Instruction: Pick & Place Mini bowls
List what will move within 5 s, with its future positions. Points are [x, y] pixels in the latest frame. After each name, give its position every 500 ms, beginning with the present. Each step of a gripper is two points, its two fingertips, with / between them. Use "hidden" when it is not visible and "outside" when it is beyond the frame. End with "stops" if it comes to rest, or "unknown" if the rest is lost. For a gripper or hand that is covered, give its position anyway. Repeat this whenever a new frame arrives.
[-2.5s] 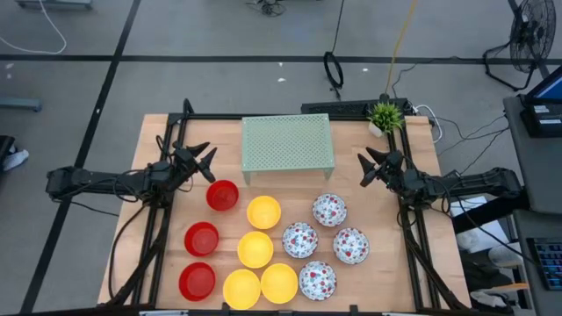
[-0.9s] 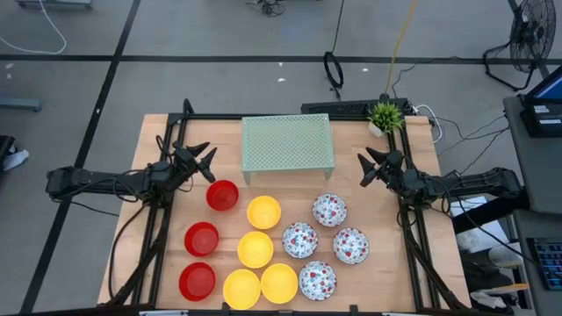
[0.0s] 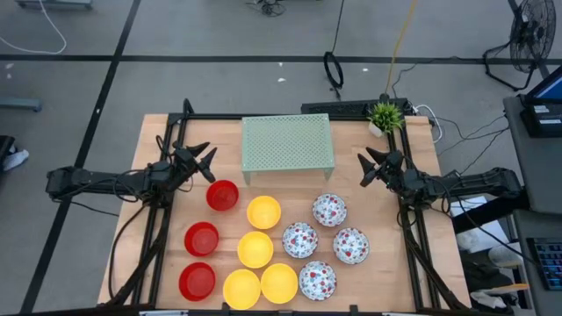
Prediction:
robot's left gripper: [211, 143]/[217, 148] [211, 143]/[217, 148] [211, 143]/[217, 148] [211, 143]/[217, 148] [211, 142]/[217, 147] [214, 143]/[218, 149] [216, 143]/[218, 152] [222, 149]/[225, 157] stops
robot's right gripper: [358, 156]/[366, 150] [358, 156]/[366, 150] [360, 152]/[367, 147] [351, 167]/[354, 160] [349, 189]/[348, 179] [348, 182]/[349, 171] [345, 174]/[347, 164] [339, 175]/[343, 165] [345, 180]/[349, 171] [345, 196]/[351, 190] [338, 204]/[346, 197]

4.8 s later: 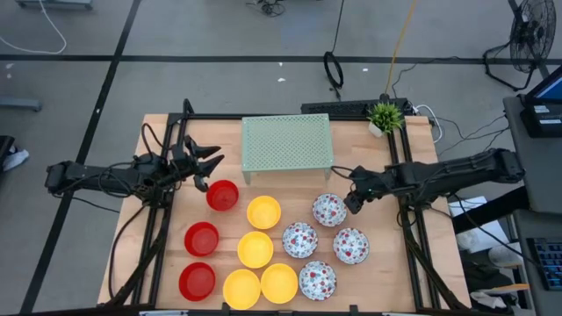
white floral bowl: [329, 210] [329, 210] [329, 210] [327, 198] [325, 186] [323, 169] [322, 147] [321, 138] stops
robot's right gripper: [343, 201]/[351, 194] [337, 205]/[345, 198] [336, 206]/[340, 201] [338, 204]/[338, 204] [329, 191]/[329, 191] [333, 156]/[333, 156] [330, 142]/[330, 142] [332, 133]/[332, 133] [332, 132]/[332, 132] [327, 133]/[327, 133] [326, 134]/[328, 133]

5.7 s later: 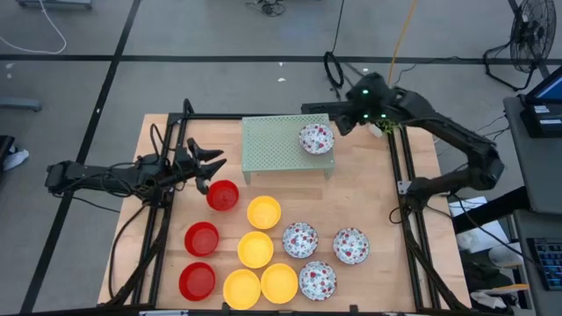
red bowl: [222, 195] [222, 195] [222, 195] [222, 195] [222, 195] [222, 197] [215, 186] [240, 156] [249, 145] [253, 139] [254, 136]
robot's left gripper: [224, 151]/[227, 160] [233, 178]/[234, 187] [224, 204]/[224, 213] [223, 207]/[224, 215] [223, 208]/[224, 216] [223, 212]/[224, 214] [217, 203]/[217, 203] [244, 175]/[244, 175] [253, 163]/[253, 163] [254, 156]/[254, 157] [257, 154]/[257, 155]
robot's right gripper: [337, 118]/[344, 113] [345, 120]/[351, 113] [341, 133]/[345, 124] [341, 137]/[346, 128] [342, 137]/[346, 129] [344, 140]/[349, 132] stops

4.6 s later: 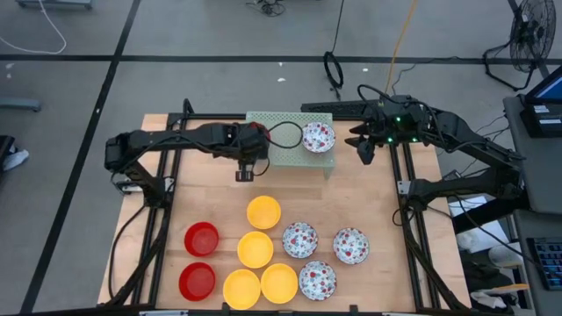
yellow bowl: [263, 212] [263, 212] [263, 212] [263, 212] [263, 212] [263, 212] [263, 212] [264, 212] [264, 209] [269, 200] [277, 187]
robot's left gripper: [255, 155]/[255, 155] [257, 153]/[257, 154] [261, 138]/[262, 146] [260, 182]/[261, 191] [233, 220]/[234, 230] [249, 219]/[245, 228] [255, 222]/[250, 229] [256, 215]/[251, 222] [253, 218]/[251, 220] [255, 217]/[254, 218] [274, 196]/[273, 196]
robot's right gripper: [345, 140]/[350, 131] [345, 139]/[351, 130] [347, 140]/[352, 132] [348, 143]/[353, 134] [346, 151]/[351, 143] [343, 157]/[349, 150] [338, 163]/[343, 156] stops

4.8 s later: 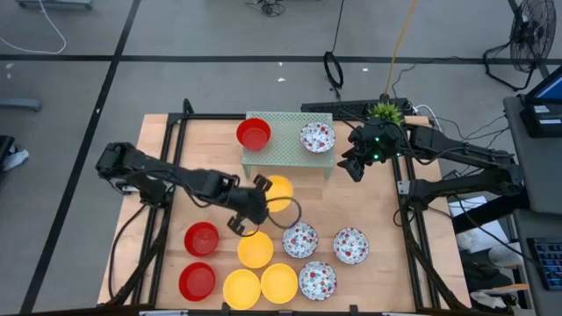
yellow bowl: [276, 193] [278, 179] [280, 164] [283, 150] [284, 144] [286, 140] stops
robot's left gripper: [266, 207]/[266, 208] [275, 182]/[275, 182] [278, 176]/[278, 177] [278, 167]/[278, 167] [282, 163]/[282, 163] [284, 154]/[284, 156] [286, 149]/[286, 150] [290, 147]/[289, 155] [276, 203]/[271, 213] [250, 221]/[252, 231] [220, 236]/[226, 243]
robot's right gripper: [338, 163]/[342, 156] [340, 163]/[344, 155] [346, 160]/[350, 152] [347, 160]/[350, 152] [348, 162]/[352, 153] [349, 162]/[352, 154] [349, 162]/[352, 154] [349, 163]/[352, 154] [350, 165]/[353, 156] [349, 172]/[352, 163] [355, 170]/[357, 161]

